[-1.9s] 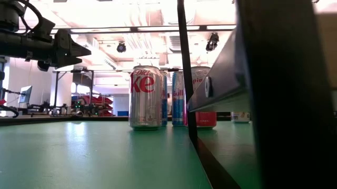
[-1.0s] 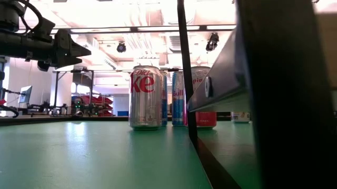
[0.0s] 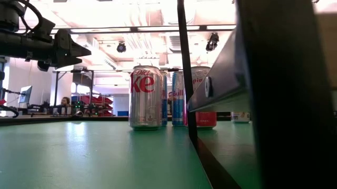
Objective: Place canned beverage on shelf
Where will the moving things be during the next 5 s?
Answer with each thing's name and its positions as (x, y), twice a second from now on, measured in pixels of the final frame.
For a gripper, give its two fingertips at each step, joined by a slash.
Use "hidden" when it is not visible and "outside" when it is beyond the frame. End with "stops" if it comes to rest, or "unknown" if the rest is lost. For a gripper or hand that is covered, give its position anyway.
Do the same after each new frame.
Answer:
black metal-framed shelf: (269, 87) (269, 87) (269, 87) (269, 87) (269, 87) (269, 87) (279, 87) stops

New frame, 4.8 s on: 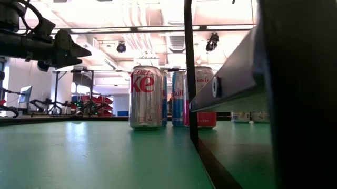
robot's right gripper: outside outside outside outside/(335, 12) (210, 14)/(241, 33) (169, 16)/(196, 38) (149, 26)/(173, 50) (163, 40)/(186, 61) (175, 50)/(198, 67) (183, 39)/(208, 54) (183, 64)/(209, 74)

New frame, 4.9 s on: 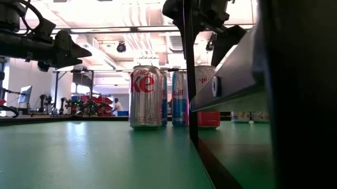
red and white Spindrift can: (204, 98) (204, 98) (204, 98) (204, 98) (201, 98) (209, 91) hidden hidden hidden hidden hidden
robot's right gripper: (183, 61)/(209, 72) (182, 54)/(208, 66) (186, 52)/(212, 63) (187, 75)/(214, 81) (183, 86)/(211, 91) (187, 83)/(213, 87) (214, 57)/(244, 59) (264, 10)/(308, 14) outside outside outside

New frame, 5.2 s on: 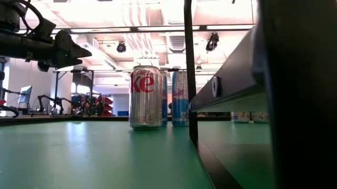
robot's right gripper: outside outside outside outside outside (282, 23)/(313, 25) (258, 46)/(296, 46) (249, 54)/(281, 53) (253, 58)/(278, 57) (252, 70)/(269, 70) (252, 81)/(266, 78)

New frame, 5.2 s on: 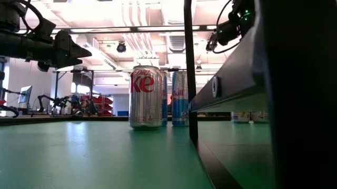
robot's right gripper: (253, 81)/(267, 78) (257, 79)/(268, 77) (266, 65)/(282, 61) (287, 54)/(317, 50) (322, 49)/outside outside outside outside outside outside outside

